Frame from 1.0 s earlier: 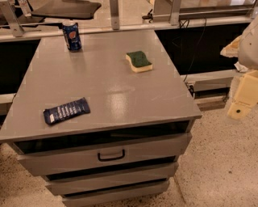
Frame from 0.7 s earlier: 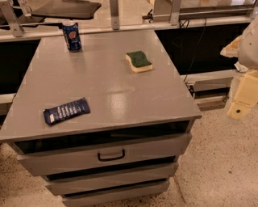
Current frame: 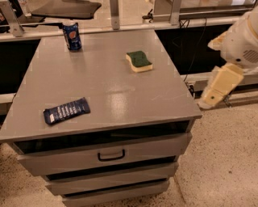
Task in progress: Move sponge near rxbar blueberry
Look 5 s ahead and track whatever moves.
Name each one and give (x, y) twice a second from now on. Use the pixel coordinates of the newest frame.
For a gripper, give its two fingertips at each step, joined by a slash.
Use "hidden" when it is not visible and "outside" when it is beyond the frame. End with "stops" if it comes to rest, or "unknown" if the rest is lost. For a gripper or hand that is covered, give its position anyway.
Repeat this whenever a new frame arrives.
green and yellow sponge: (139, 61) (139, 61) (139, 61) (139, 61) (139, 61) (139, 61) (138, 61) (133, 60) (121, 68) (110, 79) (104, 85)
robot gripper: (202, 106)/(209, 45) (172, 82)/(188, 35) (148, 74)/(167, 36) (133, 71)/(154, 41) (127, 72)/(148, 46) (129, 69)/(145, 50) (131, 66)/(141, 51) (128, 66)/(137, 49) (120, 75)/(125, 55) (111, 86)/(111, 64) (105, 93)/(104, 70)

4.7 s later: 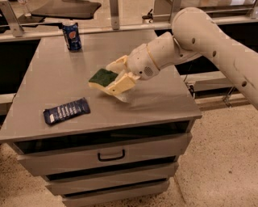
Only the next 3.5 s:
green and yellow sponge: (106, 82) (102, 87) (98, 91) (100, 95) (101, 98) (102, 101) stops
robot gripper: (108, 90)/(107, 68) (104, 95)/(102, 72) (100, 99)/(97, 76) (105, 105)/(101, 73) (110, 111)/(104, 70) (121, 111)/(115, 64) (144, 99)/(140, 52) (159, 91)/(156, 45)

